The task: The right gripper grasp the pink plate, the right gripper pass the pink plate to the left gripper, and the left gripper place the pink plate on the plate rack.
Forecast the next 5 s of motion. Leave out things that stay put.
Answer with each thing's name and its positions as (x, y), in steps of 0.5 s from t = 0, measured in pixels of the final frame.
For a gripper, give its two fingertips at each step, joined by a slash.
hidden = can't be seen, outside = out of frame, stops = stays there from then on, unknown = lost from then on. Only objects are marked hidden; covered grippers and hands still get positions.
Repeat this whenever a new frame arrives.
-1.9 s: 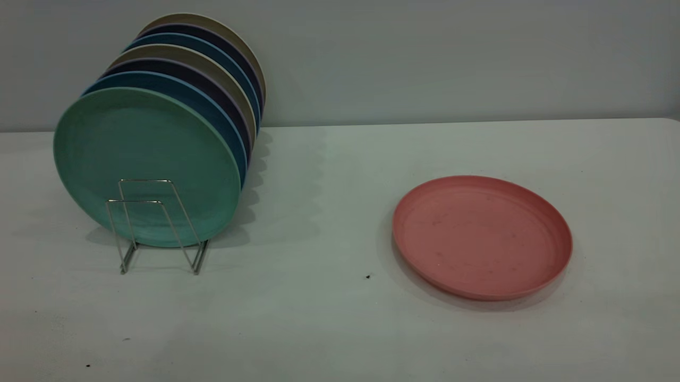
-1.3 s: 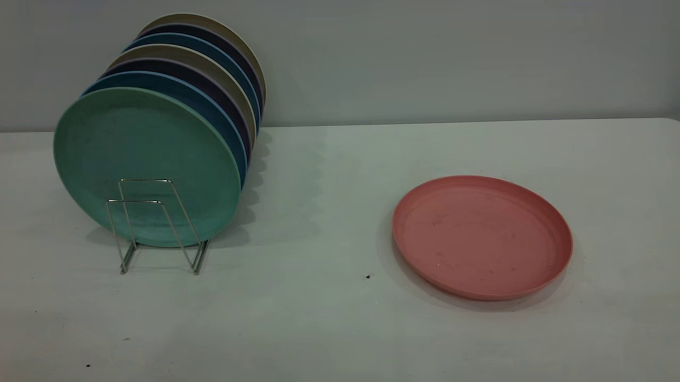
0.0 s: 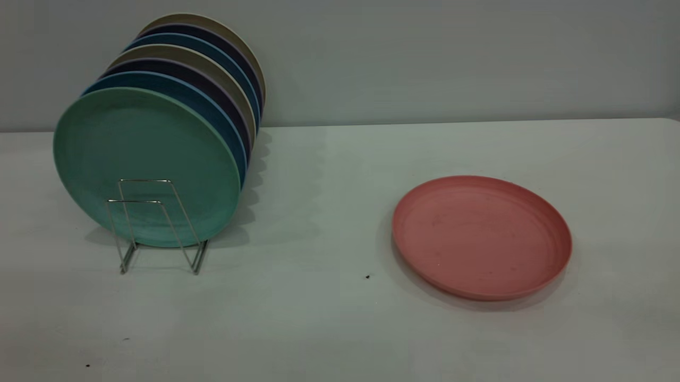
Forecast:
pink plate: (482, 237) (482, 237) (482, 237) (482, 237) (482, 237) (477, 236) (450, 234) (414, 228) (392, 220) (383, 214) (374, 190)
robot's left gripper: outside outside (156, 105)/(192, 101) (217, 162)/(254, 164) (217, 150)/(255, 151) (216, 140)/(254, 142) (226, 171)/(266, 172) (265, 143)/(304, 136) (283, 171)/(321, 160) (319, 175)/(336, 168) (321, 170)/(327, 168)
robot's right gripper: outside outside (581, 214)/(626, 222) (568, 216)/(599, 238) (558, 232)/(585, 254) (541, 242)/(560, 260) (530, 251)/(531, 252) (485, 246)/(485, 247) (468, 231)/(469, 232) (464, 231)/(465, 232) (460, 221)/(463, 225)

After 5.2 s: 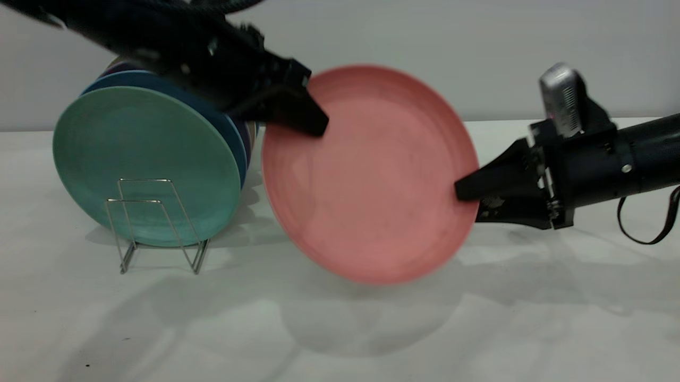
pink plate: (371, 174) (251, 136) (126, 111) (98, 89) (96, 86) (97, 94) (104, 115) (115, 141) (136, 178) (135, 187) (135, 187)
robot's left gripper: (317, 128)/(322, 128) (225, 56)/(227, 61) (110, 29)/(108, 36) outside/(92, 5) (93, 13)/(92, 21) (97, 24)/(96, 32) (102, 36)/(100, 44) (107, 44)/(104, 57) (107, 19)/(102, 59) outside outside
robot's right gripper: (460, 193)/(468, 212) (516, 162)/(525, 190) (516, 161)/(525, 189) (517, 161)/(525, 188) (517, 161)/(525, 188) (517, 161)/(525, 188) (517, 161)/(525, 188) (517, 161)/(525, 188) (517, 161)/(525, 188) (529, 88)/(538, 116) outside

